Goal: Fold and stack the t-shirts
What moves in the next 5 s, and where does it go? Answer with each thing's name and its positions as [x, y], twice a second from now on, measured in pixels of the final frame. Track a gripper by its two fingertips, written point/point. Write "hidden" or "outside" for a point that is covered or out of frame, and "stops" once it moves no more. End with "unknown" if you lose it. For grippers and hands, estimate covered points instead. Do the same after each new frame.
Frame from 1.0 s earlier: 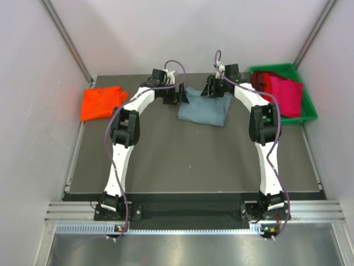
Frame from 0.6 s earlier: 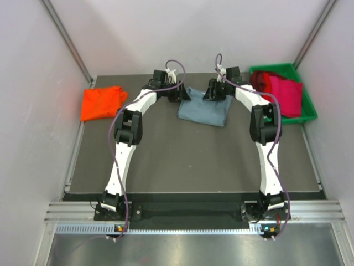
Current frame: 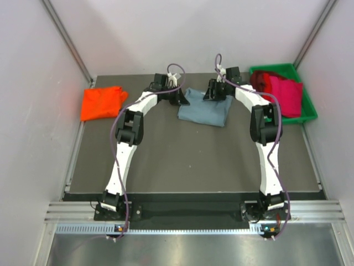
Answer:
folded blue-grey t-shirt: [205, 108] [182, 105] [148, 100] [129, 99] [118, 97] [111, 97] [105, 98] [105, 98] [105, 101] [105, 103] [103, 103]
robot's left gripper: [189, 105]/[189, 105] [163, 95]/[163, 95] [130, 89]/[130, 89] [116, 92]/[116, 92] [105, 88]/[105, 88] [99, 88]/[99, 88] [92, 88]/[92, 88] [91, 88]/[91, 88] [88, 90]/[88, 90] [88, 103]/[88, 103] [85, 101]/[85, 101]
robot's right gripper: [204, 99]/[211, 100] [223, 78]/[233, 79] [219, 83]/[231, 83] [217, 91]/[231, 91] [217, 94]/[231, 95] [217, 95]/[231, 95] [215, 95]/[230, 95] [215, 95]/[229, 95] [214, 96]/[228, 96] stops

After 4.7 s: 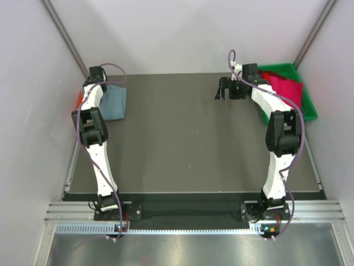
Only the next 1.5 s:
robot's left gripper: [87, 103]/[87, 103] [83, 103]/[85, 103] [84, 91]/[100, 96] [140, 79]/[157, 81]
robot's right gripper: [215, 99]/[230, 98] [214, 99]/[228, 98] [213, 101]/[227, 99] [223, 91]/[240, 89]

